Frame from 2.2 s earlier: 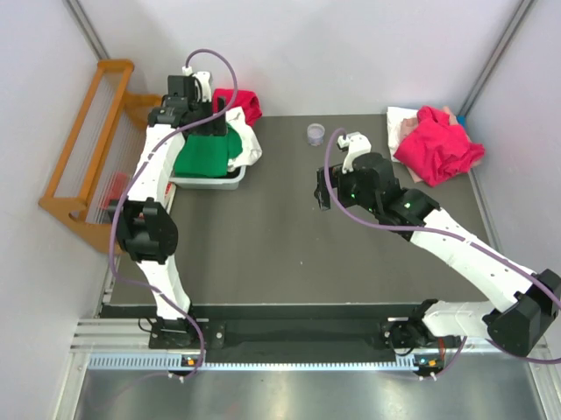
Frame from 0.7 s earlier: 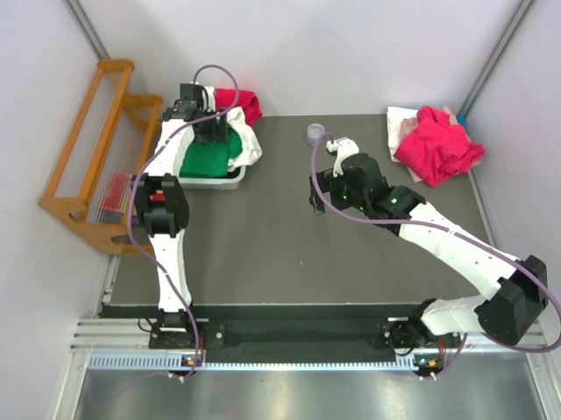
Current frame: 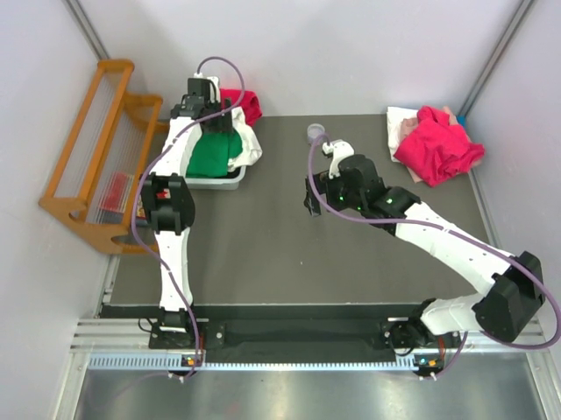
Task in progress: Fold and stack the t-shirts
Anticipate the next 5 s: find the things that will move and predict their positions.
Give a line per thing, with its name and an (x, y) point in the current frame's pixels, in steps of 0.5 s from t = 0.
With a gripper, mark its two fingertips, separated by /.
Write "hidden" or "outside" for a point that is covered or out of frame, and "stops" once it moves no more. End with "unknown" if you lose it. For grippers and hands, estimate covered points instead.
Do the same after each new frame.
green t-shirt: (207, 149) (208, 150) (204, 149) (227, 180) (263, 224) (291, 250) (298, 256) (298, 256) (298, 256) (298, 256) (306, 252)
robot's left gripper: (208, 130)/(229, 129) (218, 127)/(222, 127) (218, 130)/(218, 130) (216, 108)/(216, 108) (260, 184)/(260, 184) (306, 204)/(311, 218) (196, 165)/(212, 170) (196, 196)/(207, 195) (202, 192)/(212, 192) (198, 177)/(209, 178) (197, 174)/(209, 175)
robot's right gripper: (305, 202)/(333, 191) (304, 203)/(332, 193) (303, 203)/(332, 193) (307, 197)/(336, 187) (358, 158)/(393, 160) (359, 163)/(394, 165) (309, 223)/(335, 208) (280, 280)/(299, 256) (265, 290)/(281, 267) (273, 291)/(283, 277) (287, 270)/(287, 270)

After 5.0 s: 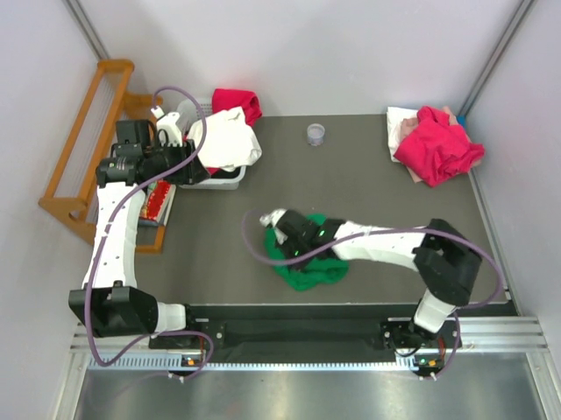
green t-shirt: (307, 251) (310, 221) (309, 220) (309, 220) (309, 220) (309, 220) (319, 221) (347, 226) (350, 227) stops
robot's left gripper: (197, 174)/(209, 174) (200, 175)/(212, 175) (200, 176)/(213, 178) (203, 177)/(216, 178) (204, 182)/(217, 183) (204, 185)/(217, 186) (203, 186)/(216, 187) (232, 194)/(247, 199) (279, 210)/(291, 217) (315, 241)/(325, 256) (329, 241)/(341, 263)
robot's right gripper: (290, 264)/(290, 264) (293, 194)/(302, 190) (282, 235)/(306, 217) (304, 284)/(322, 271) (287, 276)/(303, 264) (297, 265)/(299, 264) (328, 238)/(328, 238) (376, 213)/(376, 213) (377, 214)/(377, 214) (386, 210)/(386, 210) (387, 211)/(387, 211)

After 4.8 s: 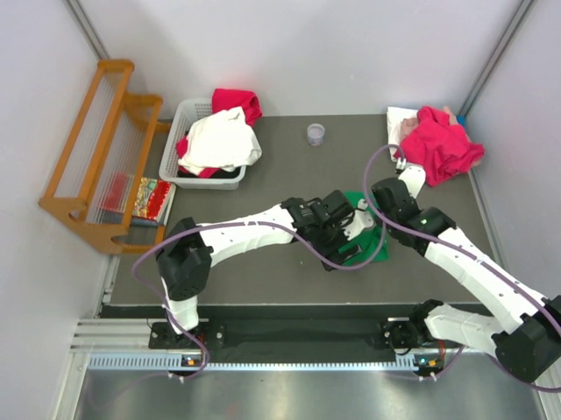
green t-shirt: (352, 228) (353, 228) (354, 228) (335, 214) (310, 196) (307, 199) (314, 221) (321, 249) (372, 266) (367, 268) (366, 268)
robot's left gripper: (326, 244)/(338, 267) (333, 240)/(343, 258) (339, 249)/(351, 269) (344, 259)/(344, 259) (252, 148)/(252, 148) (254, 169)/(254, 169) (210, 173)/(210, 173) (202, 211)/(202, 211) (235, 228)/(236, 229) (277, 259)/(277, 261) (286, 298)/(286, 306)
robot's right gripper: (384, 212)/(384, 212) (391, 213)/(391, 213) (393, 209)/(393, 209) (392, 209)/(392, 209) (387, 207)/(387, 207) (387, 204)/(387, 204) (439, 183)/(439, 183) (478, 188)/(478, 188) (413, 187)/(413, 187) (401, 183)/(402, 183) (400, 183)/(400, 183)

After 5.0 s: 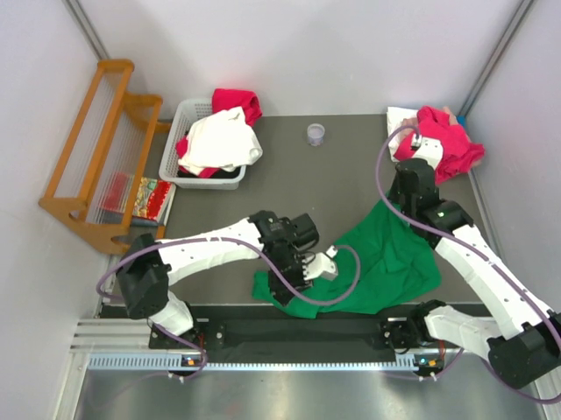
robot's left gripper: (285, 298)/(285, 305) (300, 301)/(301, 308) (302, 306)/(305, 315) (300, 302)/(305, 313) (299, 278)/(299, 278) (281, 223)/(281, 223) (284, 274)/(286, 280) (310, 284)/(312, 291) (314, 303)/(317, 315) (304, 288)/(308, 301) (304, 287)/(306, 294)

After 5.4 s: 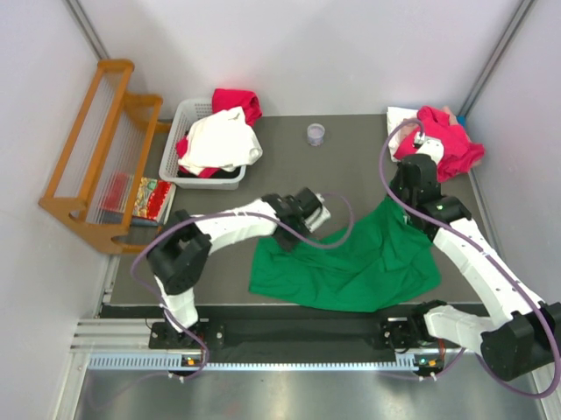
green t-shirt: (354, 263) (350, 259) (334, 237) (328, 221) (329, 203) (349, 250) (341, 252) (326, 250) (323, 248) (322, 248) (316, 245)
robot's left gripper: (288, 249)/(288, 249) (275, 236)/(275, 236) (241, 208)/(241, 208) (224, 197)/(224, 197) (201, 165)/(201, 165) (180, 205)/(180, 205) (221, 206)/(221, 206) (237, 231)/(237, 231) (230, 208)/(230, 208) (224, 209)/(224, 209) (221, 196)/(221, 196)
robot's right gripper: (396, 183)/(396, 183) (396, 180)/(396, 180) (414, 166)/(414, 166) (424, 161)/(424, 162) (461, 171)/(461, 171) outside (424, 170)/(424, 170) (394, 182)/(394, 182) (392, 176)/(392, 176) stops

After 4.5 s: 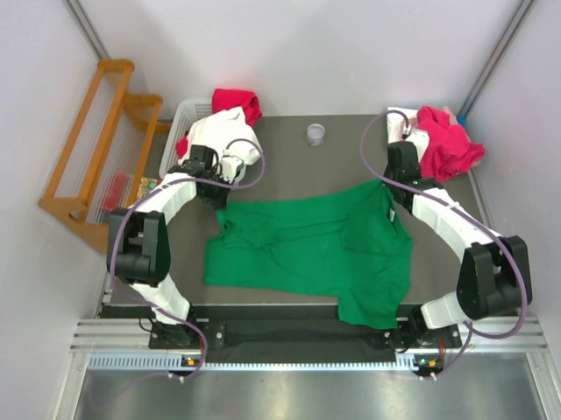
robot's left gripper: (224, 207)/(224, 207) (221, 196)/(221, 196) (222, 196)/(224, 197) (221, 192)/(226, 195) (223, 193)/(228, 195) (202, 180)/(228, 192) (258, 198)/(277, 220) (242, 225)/(262, 241) (219, 225)/(243, 236) (217, 236)/(241, 245) (214, 236)/(239, 243)
robot's right gripper: (394, 175)/(394, 175) (392, 172)/(392, 172) (389, 169)/(392, 170) (375, 164)/(404, 172) (344, 216)/(373, 218) (338, 232)/(367, 235) (343, 229)/(372, 232) (347, 232)/(376, 236) (352, 229)/(380, 234) (355, 226)/(384, 231) (358, 226)/(385, 232)

